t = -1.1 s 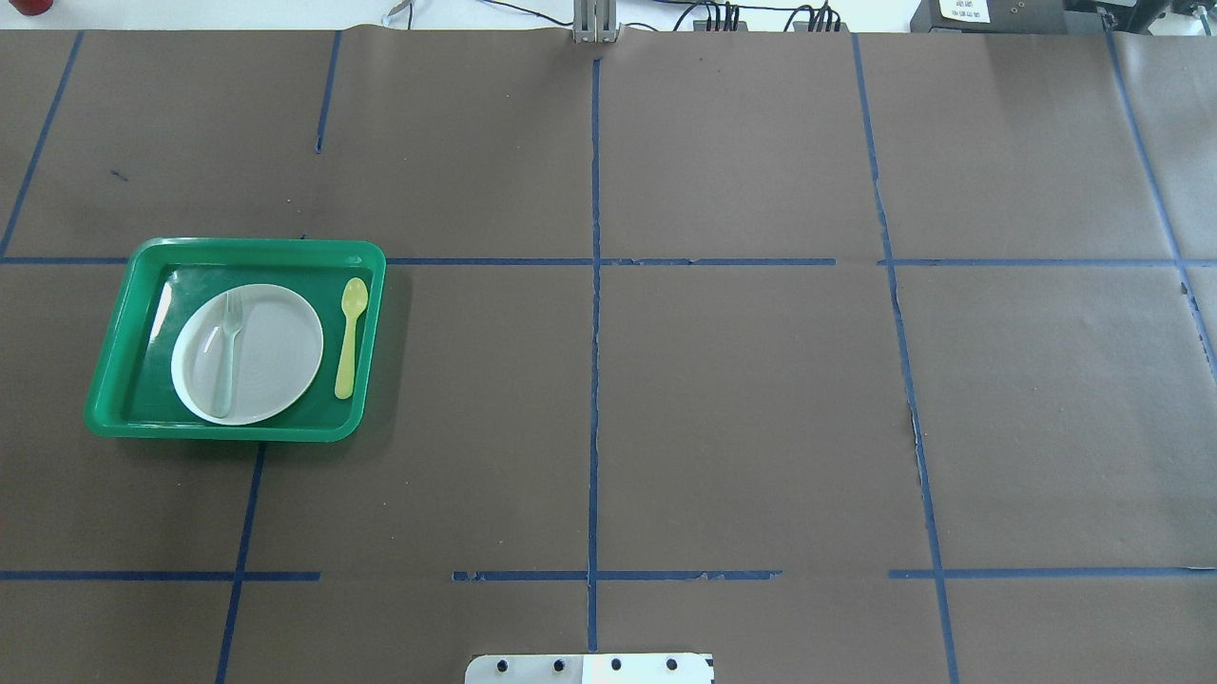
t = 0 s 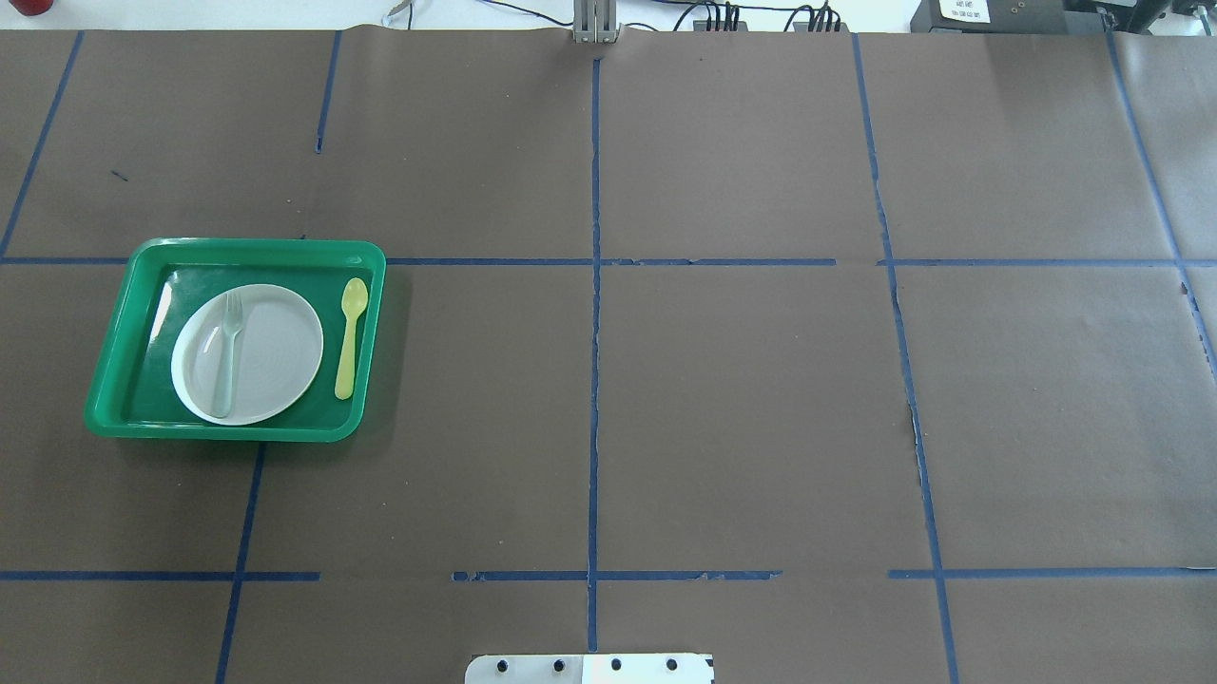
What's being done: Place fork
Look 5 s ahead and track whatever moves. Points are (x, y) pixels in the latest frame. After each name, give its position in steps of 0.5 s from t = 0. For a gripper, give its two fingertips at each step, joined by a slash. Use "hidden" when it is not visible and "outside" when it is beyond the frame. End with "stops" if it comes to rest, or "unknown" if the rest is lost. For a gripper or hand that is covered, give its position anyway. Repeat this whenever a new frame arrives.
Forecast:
pale green plastic fork: (228, 353) (228, 353) (228, 353) (228, 353) (228, 353) (228, 353) (223, 342) (187, 330) (144, 317) (137, 319) (151, 316)
robot's left gripper: outside (17, 262)/(85, 267) (142, 310)/(212, 309) (193, 332)/(256, 331) (201, 342)/(253, 341) (211, 347)/(240, 347) (225, 341)/(231, 341) (177, 301)/(183, 302) (144, 306)/(150, 306) stops

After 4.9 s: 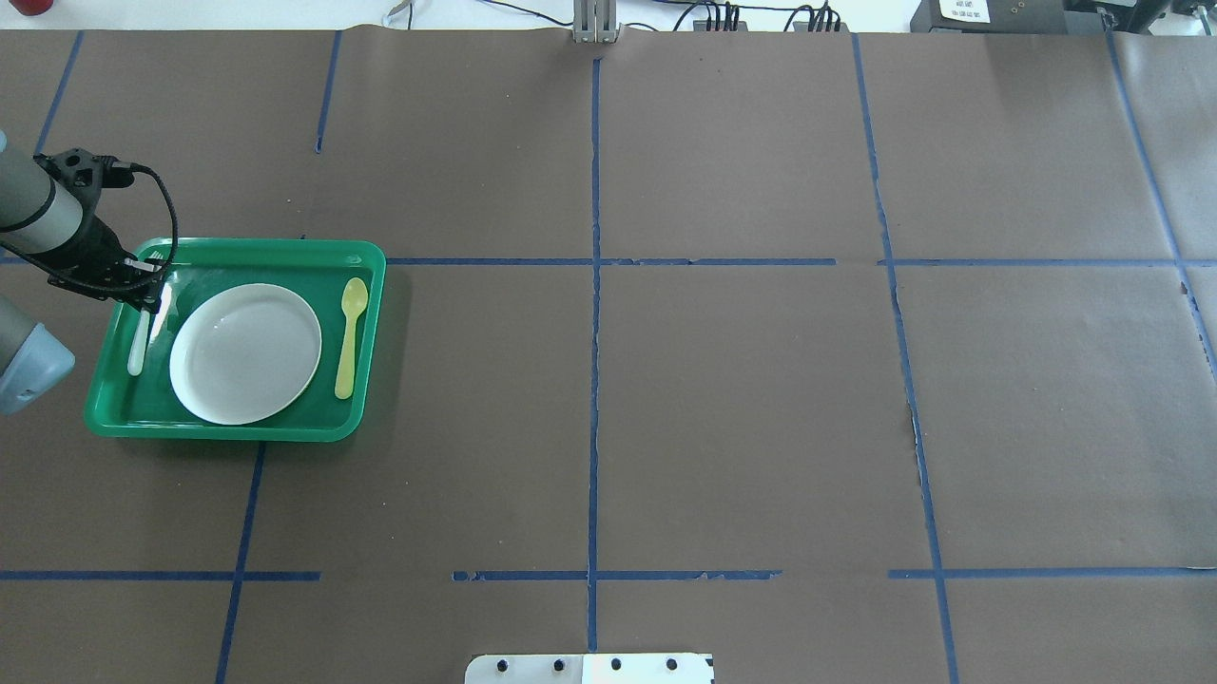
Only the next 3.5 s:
robot's left gripper: (149, 307)/(155, 307) (142, 309)/(167, 309) (89, 270)/(150, 271) outside outside outside outside outside

